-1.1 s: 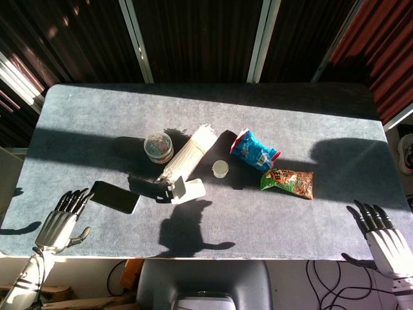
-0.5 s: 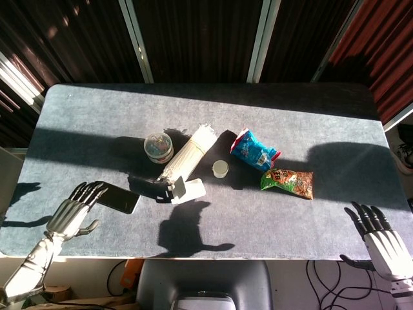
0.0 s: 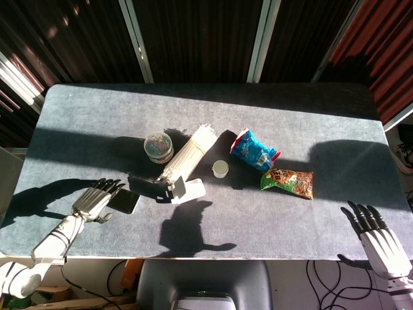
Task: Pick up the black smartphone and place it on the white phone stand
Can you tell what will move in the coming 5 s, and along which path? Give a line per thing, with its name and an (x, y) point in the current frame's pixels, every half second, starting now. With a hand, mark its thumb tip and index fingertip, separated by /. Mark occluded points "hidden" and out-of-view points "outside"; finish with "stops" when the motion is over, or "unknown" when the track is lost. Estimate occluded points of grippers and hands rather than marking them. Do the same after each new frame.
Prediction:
black smartphone: (114, 197) (114, 197) (114, 197) (114, 199) (111, 203) (110, 206) (111, 206) (110, 206) (105, 198) (120, 189) (149, 182)
left robot hand: (110, 214)/(124, 184) (112, 212)/(127, 183) (116, 211)/(129, 183) (114, 211)/(128, 186) (106, 219)/(122, 191) (106, 221)/(121, 193) (110, 218)/(123, 193) (110, 218)/(121, 193) (107, 210)/(113, 184) (123, 202)/(124, 174) (153, 196)/(149, 168)

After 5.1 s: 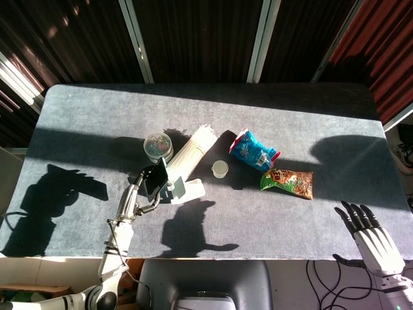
black smartphone: (155, 180) (166, 176) (175, 179) (179, 181) (180, 182) (180, 182) (183, 184) (188, 187) stops
white phone stand: (186, 191) (186, 191) (186, 191) (186, 191) (186, 190) (186, 189) (189, 191) (194, 192) stops
left robot hand: (159, 194)/(154, 167) (170, 190)/(162, 163) (179, 192)/(171, 167) (183, 193)/(176, 169) (184, 193)/(177, 170) (184, 194)/(177, 170) (186, 197)/(180, 173) (192, 203)/(182, 174) (190, 204)/(177, 170) (137, 209)/(127, 174) (72, 217)/(65, 181)
right robot hand: (332, 254)/(334, 207) (334, 255)/(335, 208) (335, 255)/(337, 208) (336, 255)/(339, 208) (338, 255)/(341, 207) (338, 255)/(341, 207) (338, 255)/(342, 207) (339, 255)/(343, 207) (338, 255)/(342, 207) (335, 255)/(338, 208) (332, 255)/(333, 209)

